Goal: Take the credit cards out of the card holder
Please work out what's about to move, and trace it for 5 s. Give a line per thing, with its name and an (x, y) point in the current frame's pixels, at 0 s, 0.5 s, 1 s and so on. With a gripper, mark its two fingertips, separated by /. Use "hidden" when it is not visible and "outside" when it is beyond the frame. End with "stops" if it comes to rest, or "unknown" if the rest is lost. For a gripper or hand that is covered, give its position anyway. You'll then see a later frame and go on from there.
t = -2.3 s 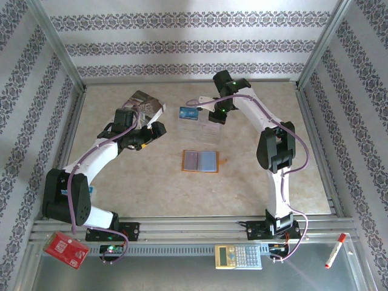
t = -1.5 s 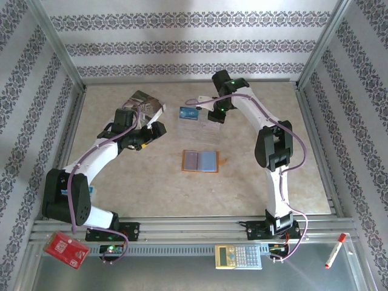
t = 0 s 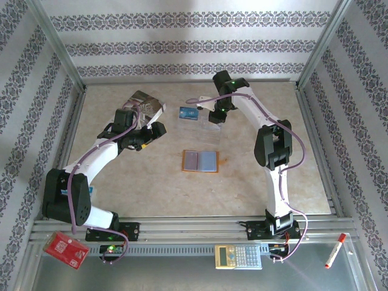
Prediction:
robot's left gripper: (150, 142)/(165, 132) (151, 146)/(165, 136) (160, 150)/(175, 142) (164, 154)/(177, 146) (166, 154)/(176, 148) (175, 159)/(181, 155) (187, 167)/(191, 164) (190, 165)/(192, 163) (203, 160)/(207, 157) (201, 155)/(207, 151) (184, 159)/(188, 157)
robot's right gripper: (212, 121)/(213, 119) (212, 121)/(214, 118) (202, 147)/(211, 145) (195, 163)/(206, 160) (194, 163)/(204, 160) (198, 162)/(205, 161) (198, 162)/(204, 161) (198, 158)/(205, 158) (208, 141)/(215, 142) (211, 140)/(217, 142) (199, 154)/(202, 156)

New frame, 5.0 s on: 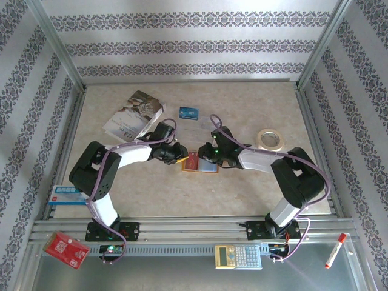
robot's right gripper: (199, 154)/(202, 156) (196, 157)/(199, 159) (198, 158)/(200, 159) (197, 160)/(199, 161) (196, 160)/(198, 161) (196, 160)/(197, 160) (202, 160)/(202, 160) stops

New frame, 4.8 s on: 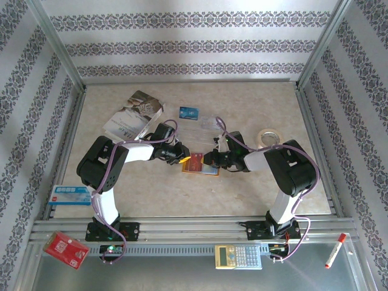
red VIP card: (196, 162) (195, 162) (194, 162) (194, 162) (195, 162) (196, 162) (202, 162) (205, 153) (205, 141) (204, 135) (202, 129)
robot's left gripper: (188, 159)/(190, 157) (188, 159)/(190, 157) (189, 156)/(191, 154) (186, 156)/(188, 154) (190, 159)/(192, 157) (189, 159)/(191, 157) (189, 159)/(191, 157) (190, 152)/(197, 147) (200, 141)/(205, 136) (204, 135)/(204, 135) (200, 122)/(200, 122)
robot's right gripper: (202, 162)/(202, 162) (200, 161)/(201, 161) (200, 163)/(201, 163) (200, 162)/(200, 162) (200, 162)/(200, 162) (203, 162)/(203, 162) (209, 162)/(209, 162) (215, 152)/(215, 152) (211, 141)/(211, 141) (210, 136)/(211, 138) (206, 127)/(206, 131)

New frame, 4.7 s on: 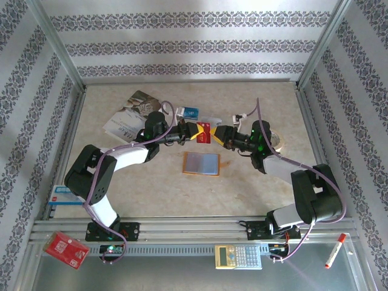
red VIP card: (204, 133) (201, 126) (202, 123) (207, 124) (197, 121) (193, 120) (188, 118) stops
robot's left gripper: (203, 130)/(203, 130) (199, 122)/(200, 121) (198, 122)/(199, 120) (163, 133)/(174, 123) (150, 139)/(163, 128) (150, 141)/(162, 130) stops
robot's right gripper: (210, 132)/(212, 136) (205, 124)/(206, 126) (204, 123)/(204, 123) (211, 122)/(211, 123) (198, 120)/(198, 120) (192, 120)/(192, 120) (188, 116)/(188, 116) stops

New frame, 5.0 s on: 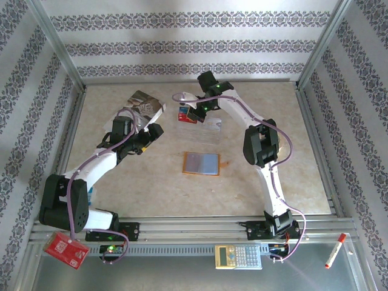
robot's left gripper: (150, 143)/(162, 132) (150, 145)/(162, 133) (151, 146)/(163, 135) (151, 148)/(164, 137) (153, 150)/(166, 140) (163, 154)/(170, 148) (184, 166)/(187, 164) (187, 166)/(189, 165) (187, 166)/(190, 164) (191, 166)/(194, 164) (190, 166)/(196, 164)
robot's right gripper: (188, 118)/(188, 117) (188, 119)/(189, 116) (188, 112)/(191, 109) (199, 149)/(207, 147) (194, 165)/(206, 161) (197, 166)/(205, 163) (198, 166)/(205, 164) (198, 165)/(204, 163) (197, 164)/(204, 163) (199, 151)/(205, 153) (205, 151)/(212, 154)

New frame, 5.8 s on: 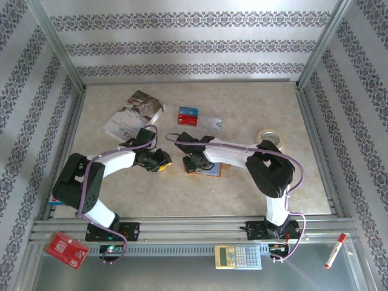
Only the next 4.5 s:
robot's left gripper: (166, 166)/(170, 163) (167, 166)/(171, 163) (179, 163)/(181, 161) (188, 165)/(190, 163) (193, 164)/(196, 162) (201, 159)/(205, 156) (205, 165)/(209, 163) (191, 151)/(193, 149) (190, 157)/(191, 157) (189, 159)/(190, 158)
robot's right gripper: (191, 168)/(200, 165) (191, 168)/(197, 166) (194, 166)/(196, 165) (195, 163)/(197, 163) (199, 159)/(204, 159) (210, 148)/(216, 149) (211, 149)/(217, 151) (203, 156)/(206, 158) (198, 159)/(201, 161) (201, 159)/(204, 161)

